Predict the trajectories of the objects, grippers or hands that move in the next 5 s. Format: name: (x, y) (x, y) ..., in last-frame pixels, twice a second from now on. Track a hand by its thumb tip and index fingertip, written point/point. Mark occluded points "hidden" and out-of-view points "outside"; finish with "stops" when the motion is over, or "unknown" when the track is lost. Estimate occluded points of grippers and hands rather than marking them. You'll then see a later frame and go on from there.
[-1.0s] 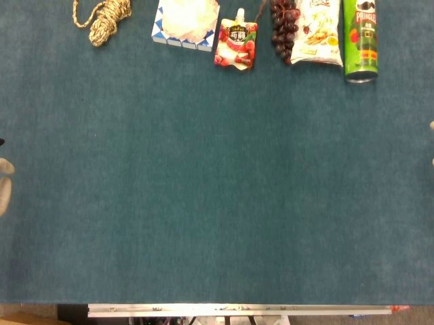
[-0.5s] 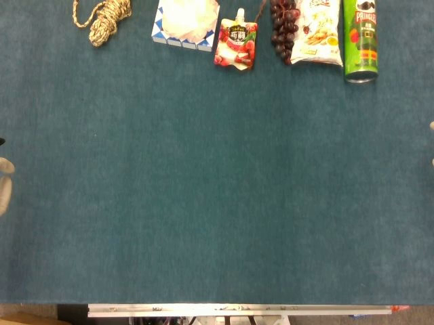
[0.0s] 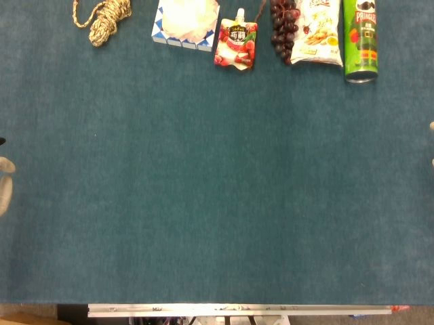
left robot hand: (7, 177)/(14, 169) (10, 179)/(16, 171) (2, 179)/(15, 163) (0, 185)/(11, 141) (0, 187)/(17, 135) (15, 200)/(48, 156) (48, 233)/(96, 203) (63, 258)/(117, 243) (66, 268)/(121, 261) (68, 266)/(121, 259) (66, 262)/(118, 254)
right robot hand: (433, 162)/(431, 125) (430, 162)/(427, 128) (433, 164)/(427, 127) (433, 165)/(428, 121) (433, 166)/(418, 127) (424, 186)/(383, 162) (393, 233)/(343, 230) (390, 274)/(340, 289) (393, 283)/(345, 303) (396, 280)/(347, 299) (393, 274)/(346, 289)

